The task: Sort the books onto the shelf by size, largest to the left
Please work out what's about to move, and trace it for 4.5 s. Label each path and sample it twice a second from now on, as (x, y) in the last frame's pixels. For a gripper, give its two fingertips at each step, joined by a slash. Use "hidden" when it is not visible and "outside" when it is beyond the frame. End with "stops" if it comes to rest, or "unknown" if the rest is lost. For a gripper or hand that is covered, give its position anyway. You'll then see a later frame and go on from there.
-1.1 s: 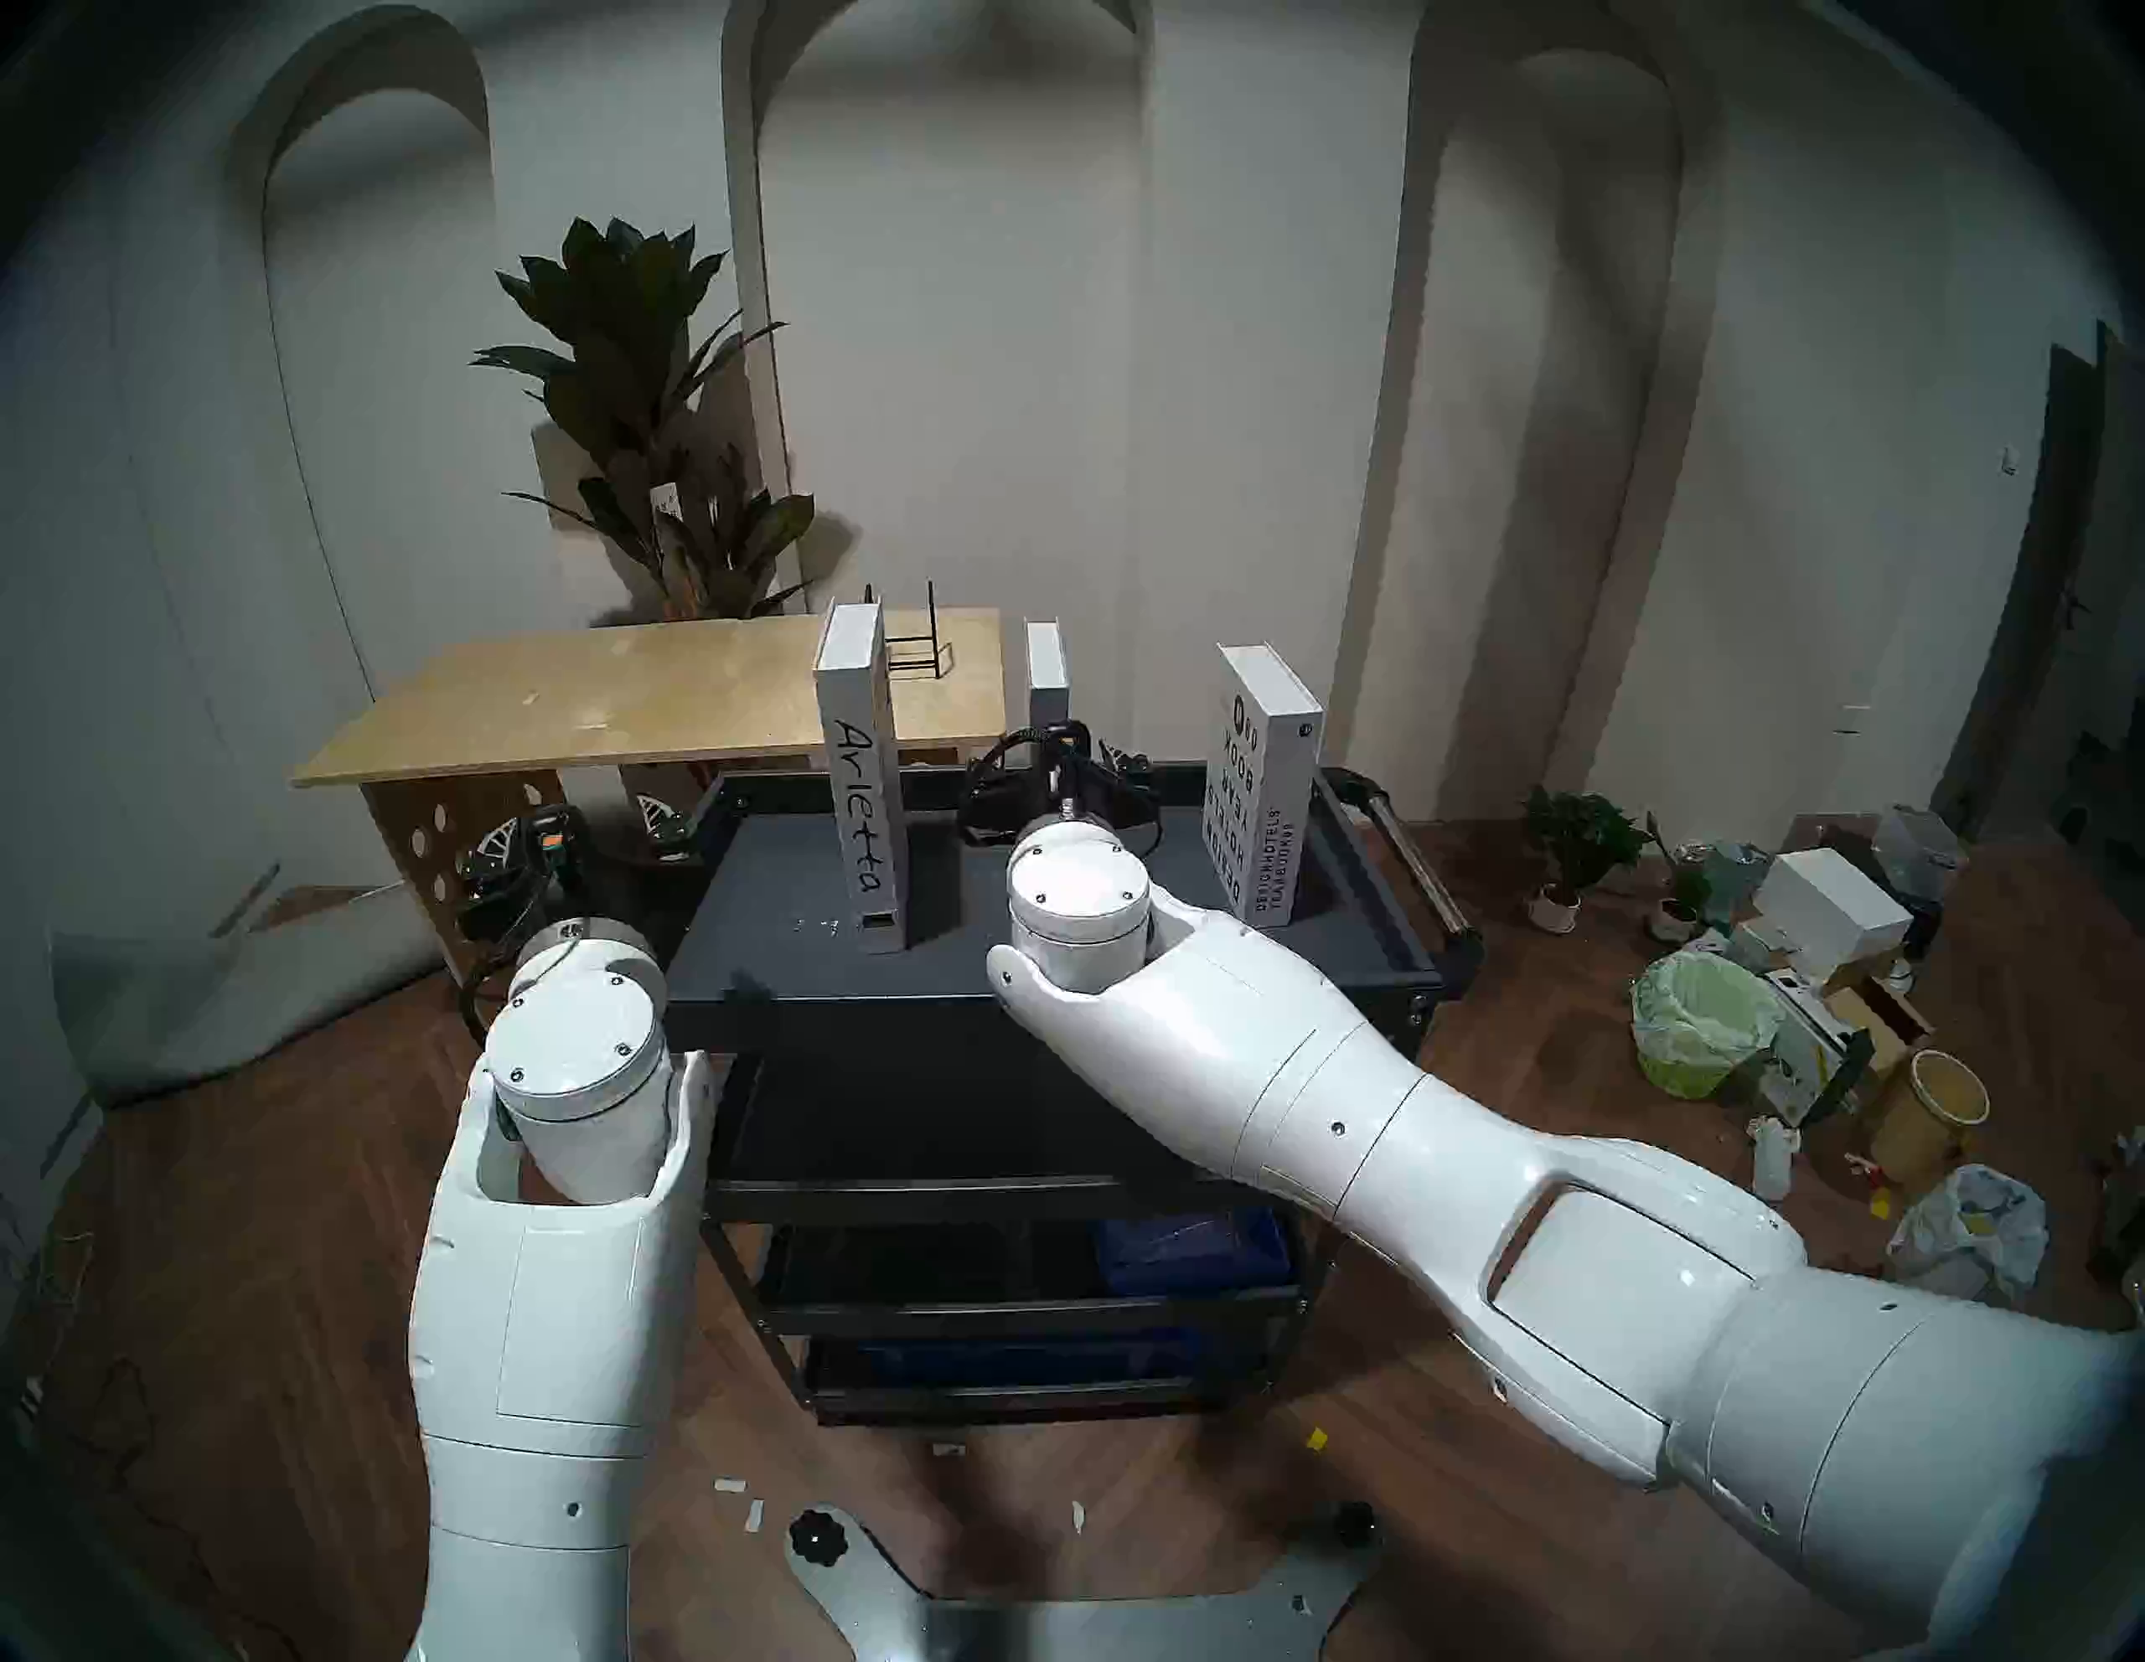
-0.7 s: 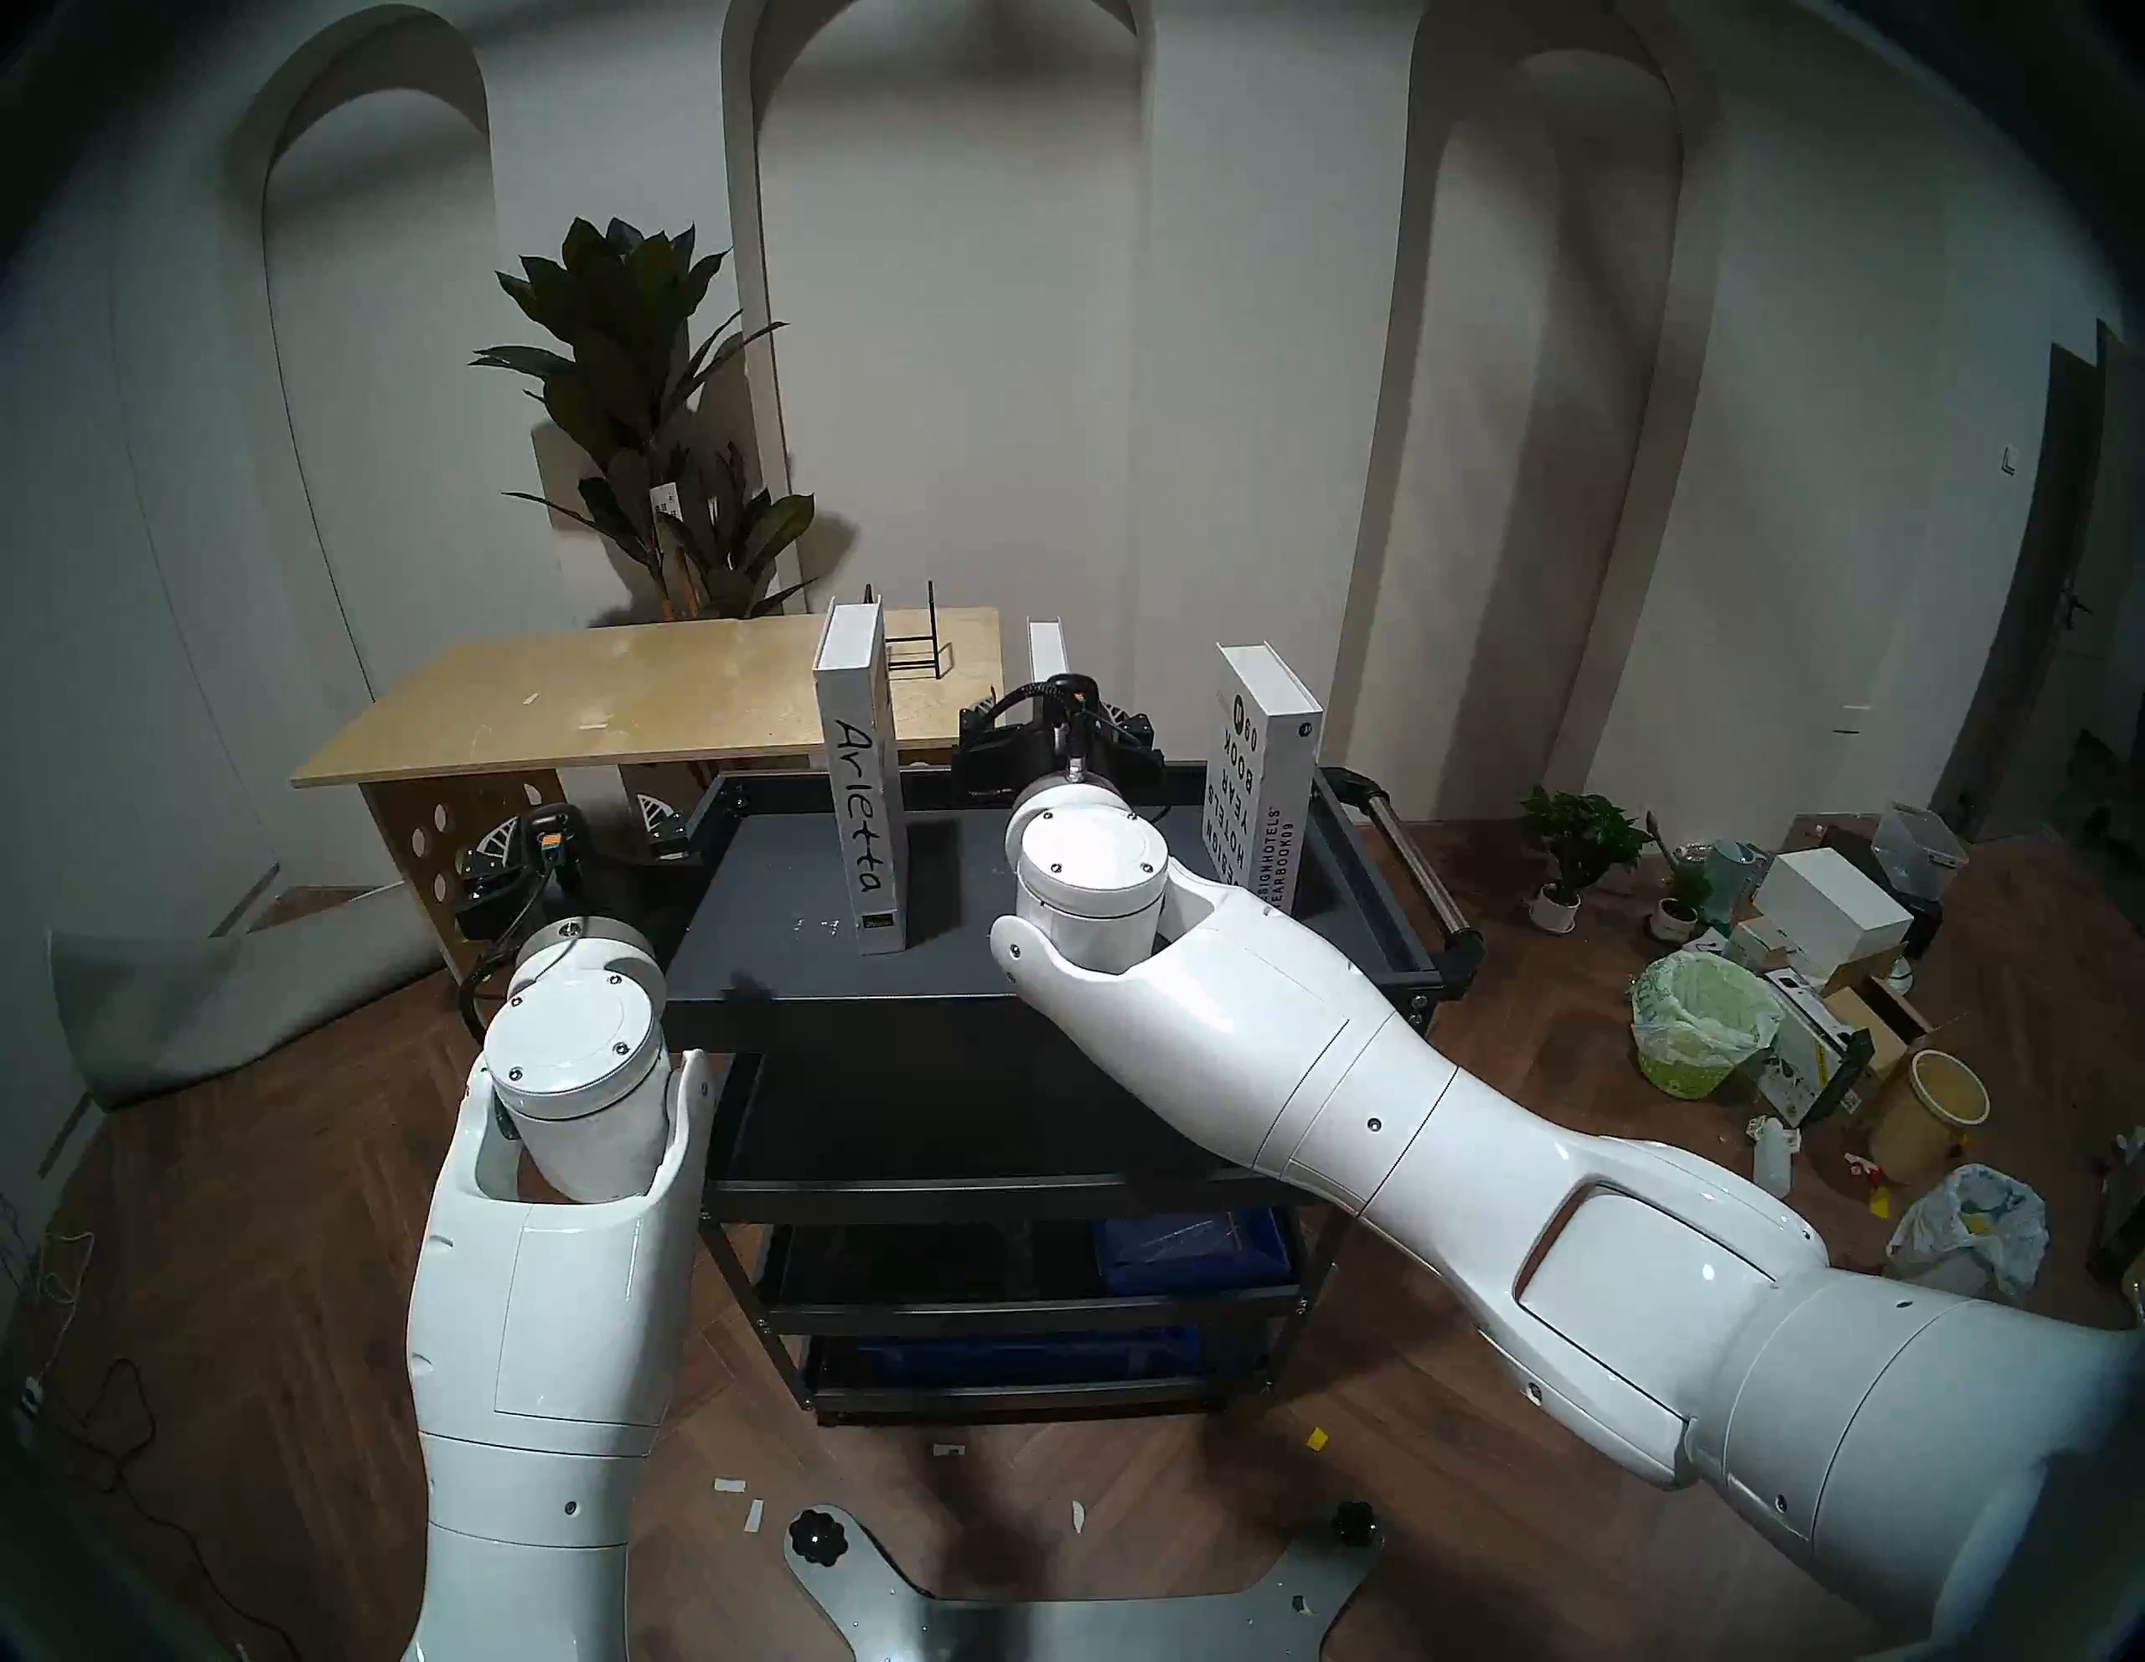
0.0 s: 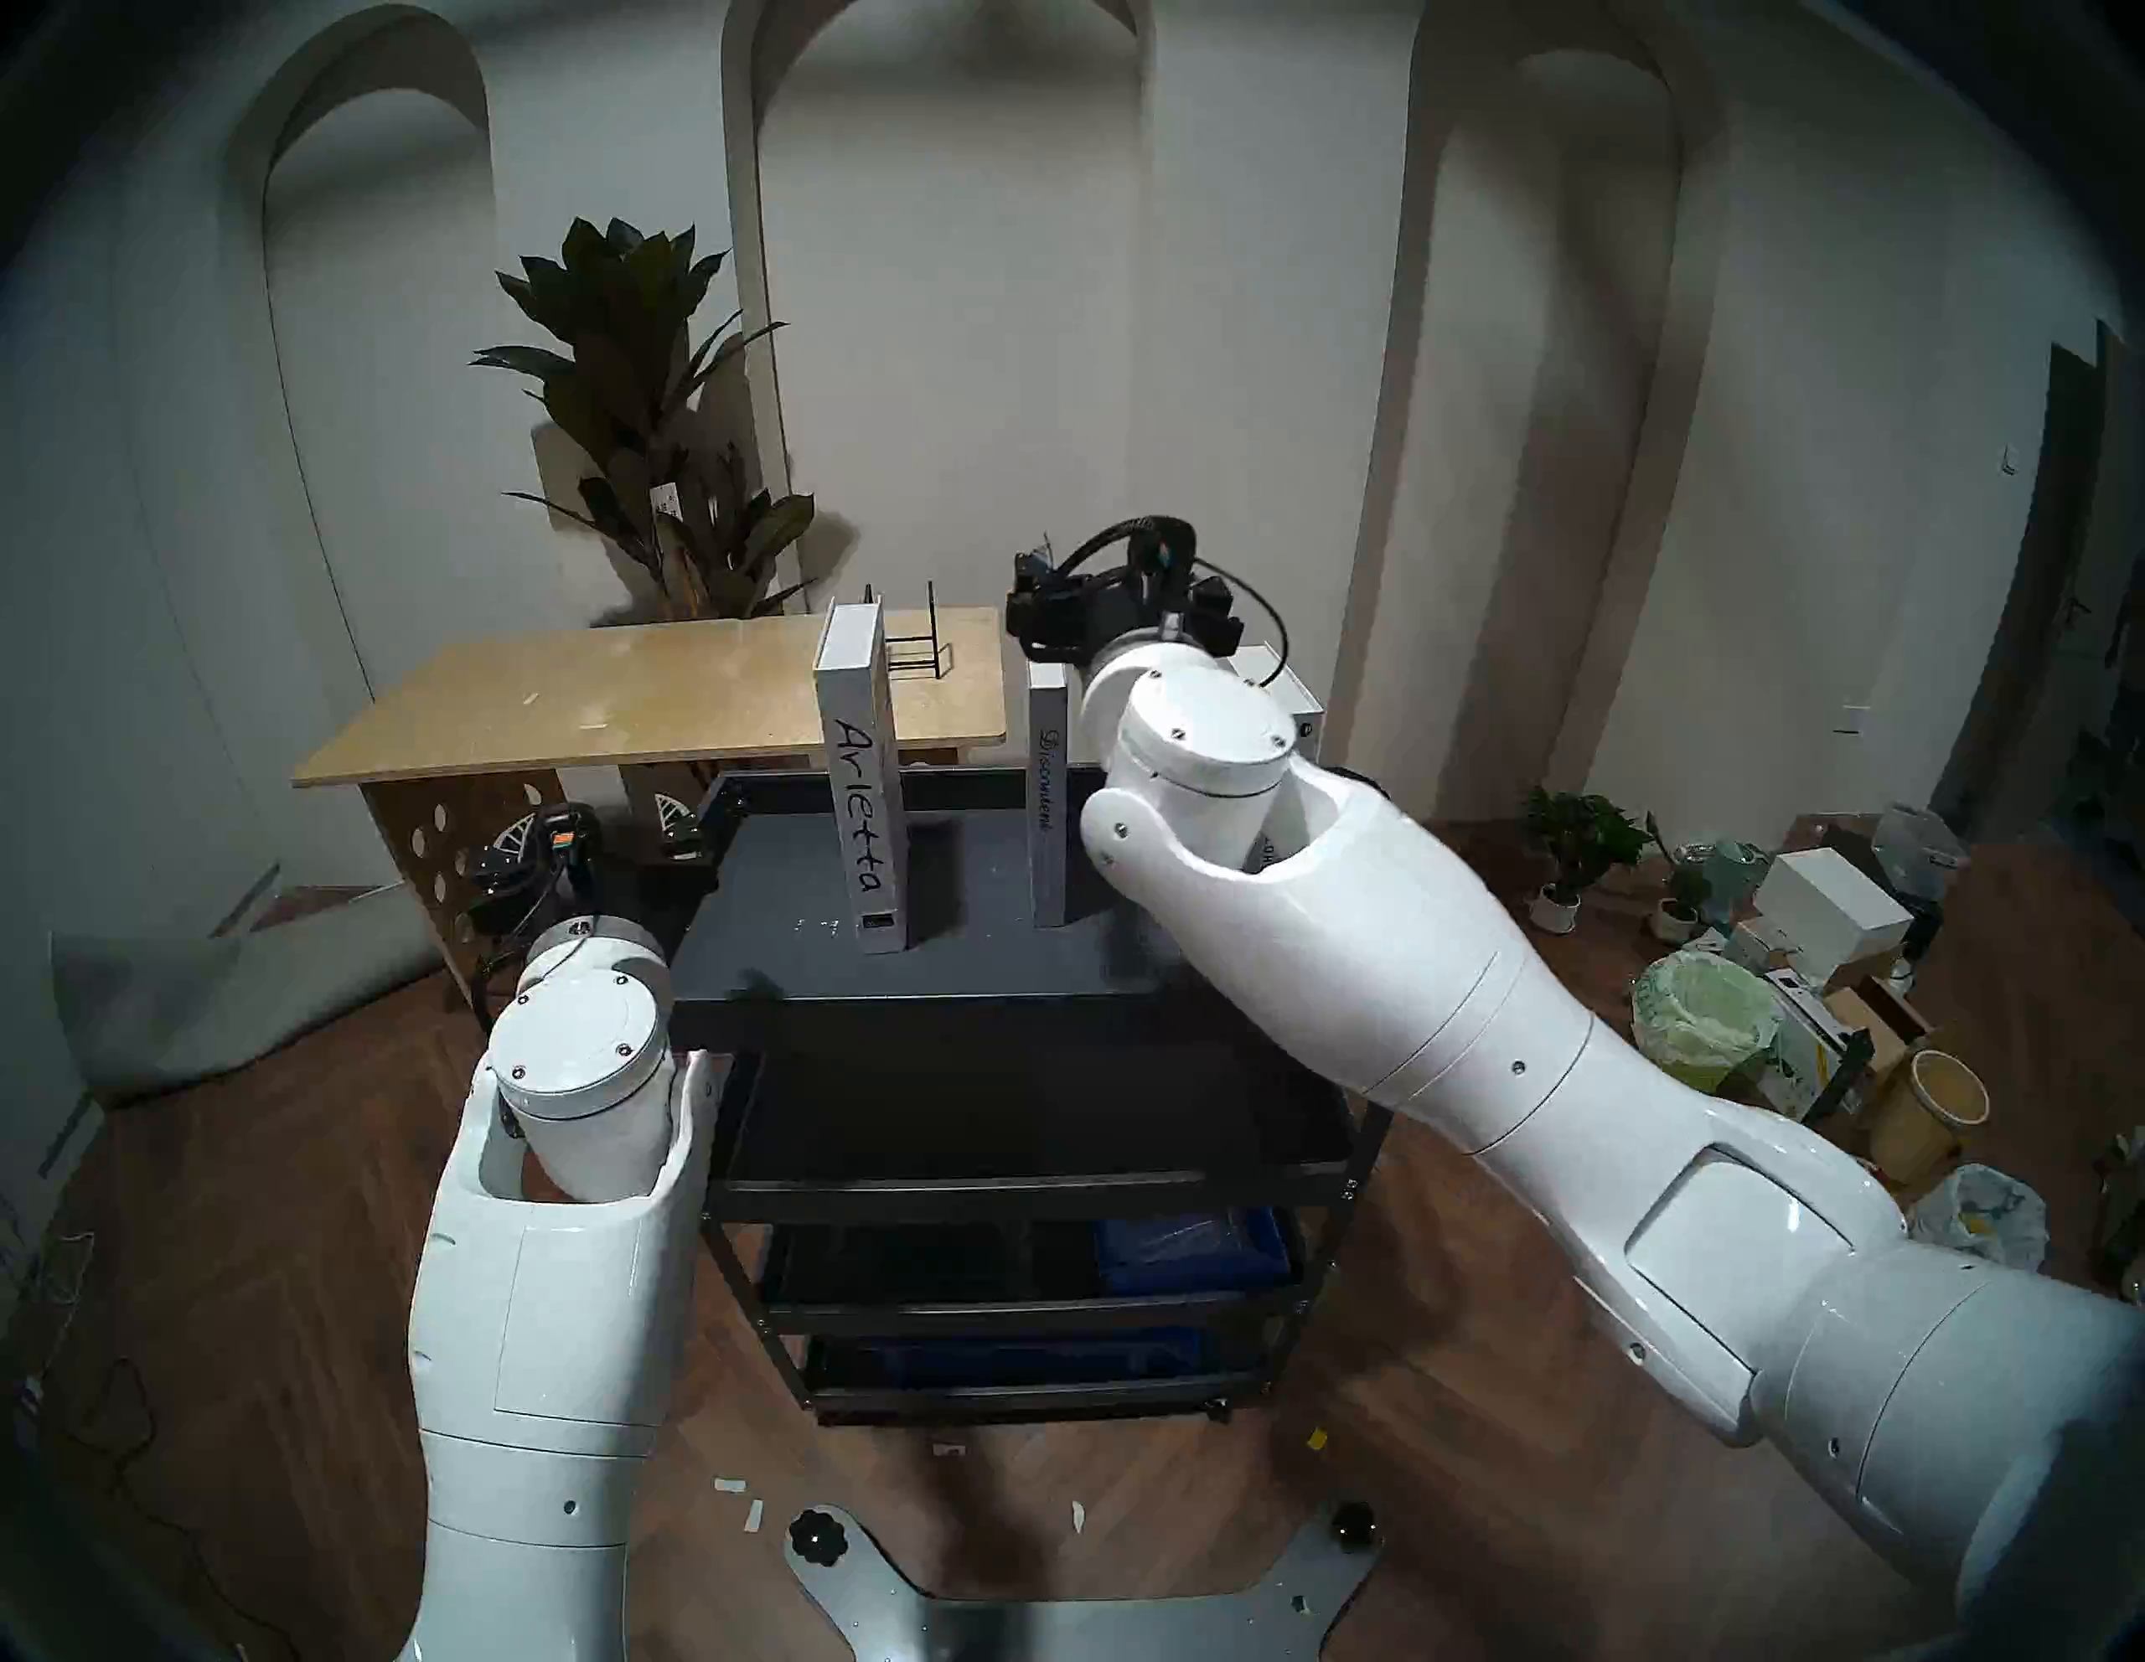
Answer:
robot's left gripper: (528, 819)/(642, 801) (564, 812)/(678, 799) (611, 803)/(725, 795) (637, 801)/(751, 797) (633, 798)/(747, 795) (626, 799)/(741, 796) (620, 788)/(736, 791) (640, 808)/(754, 816) (652, 799)/(765, 811) (660, 807)/(772, 821)
robot's right gripper: (1134, 564)/(1028, 551) (1322, 515)/(1218, 500) (1475, 523)/(1372, 513) (1575, 556)/(1475, 552) (1587, 624)/(1497, 628) (1598, 687)/(1520, 695) (1575, 723)/(1513, 736) (1554, 707)/(1502, 747) (1570, 672)/(1516, 728) (1593, 667)/(1524, 724)

